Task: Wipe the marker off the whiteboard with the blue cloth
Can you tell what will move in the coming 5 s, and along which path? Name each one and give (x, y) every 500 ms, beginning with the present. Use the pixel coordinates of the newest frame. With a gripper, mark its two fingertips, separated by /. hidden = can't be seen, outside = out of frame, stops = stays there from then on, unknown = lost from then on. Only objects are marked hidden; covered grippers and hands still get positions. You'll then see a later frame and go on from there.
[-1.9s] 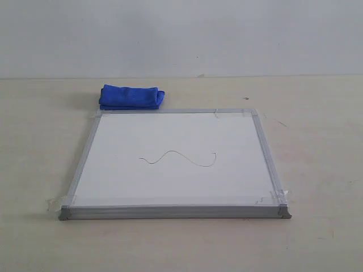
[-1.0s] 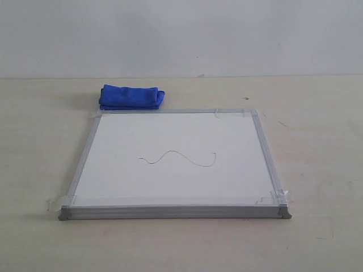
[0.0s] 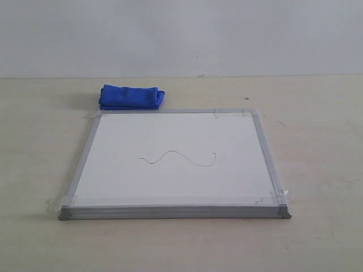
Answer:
robot's left gripper: outside outside outside (40, 6)/(43, 8) (85, 43)/(107, 75) (115, 63)/(124, 88) (116, 76)/(122, 103) (120, 83)/(128, 112) (120, 78)/(127, 108) (120, 84)/(127, 108) (124, 98)/(125, 102)

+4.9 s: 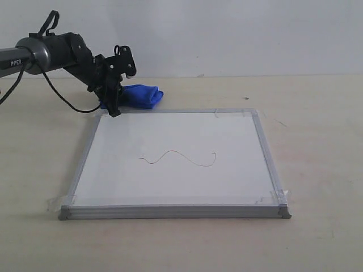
blue cloth: (131, 97) (121, 72) (123, 85) (129, 116) (123, 148) (153, 159) (119, 135) (139, 141) (159, 149) (173, 154) (174, 145)
robot's left gripper: (124, 98)/(125, 102) (119, 71)/(121, 74) (112, 79)/(115, 81) (130, 114)/(132, 117) (115, 147)/(118, 150) (148, 168)/(151, 172) (116, 141)/(120, 144) (181, 180)/(184, 184) (144, 147)/(147, 150) (198, 187)/(200, 191) (161, 144)/(164, 147)

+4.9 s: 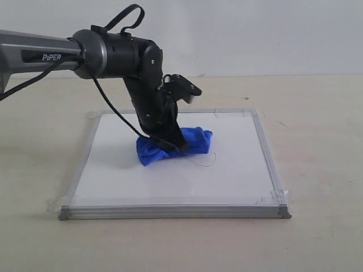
blue cloth: (173, 144) (176, 146) (176, 148) (172, 149) (184, 150) (202, 154) (213, 158) (217, 150) (219, 146) (213, 143) (203, 136)
robot's left gripper: (169, 149)/(172, 152) (194, 173)/(196, 177) (159, 145)/(162, 148) (194, 177)/(196, 181) (169, 149)/(172, 153) (207, 178)/(209, 182) (195, 156)/(197, 160) (194, 133)/(197, 136) (236, 172)/(239, 176) (194, 133)/(197, 136) (219, 161)/(222, 165)

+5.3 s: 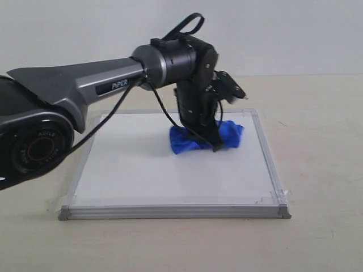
blue cloth: (206, 137) (187, 137) (232, 124) (266, 111) (288, 116) (293, 129) (289, 142) (288, 144) (294, 149) stops
robot's left gripper: (196, 136)/(198, 139) (186, 144)/(188, 148) (227, 129)/(231, 131) (272, 108)/(277, 106) (296, 125)/(301, 122) (297, 136)/(302, 132) (292, 150)/(297, 146) (292, 150)/(296, 146) (282, 157)/(306, 136) (282, 149)/(314, 125) (265, 137)/(288, 128)

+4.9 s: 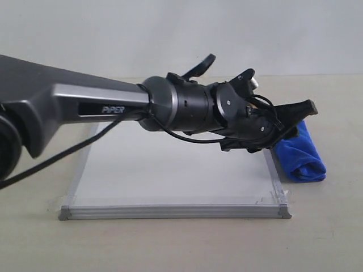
robot's left gripper: (280, 143)/(304, 133) (223, 144)/(247, 140) (177, 158)/(180, 158) (148, 169)/(150, 169) (131, 143)/(134, 144) outside outside outside outside outside outside

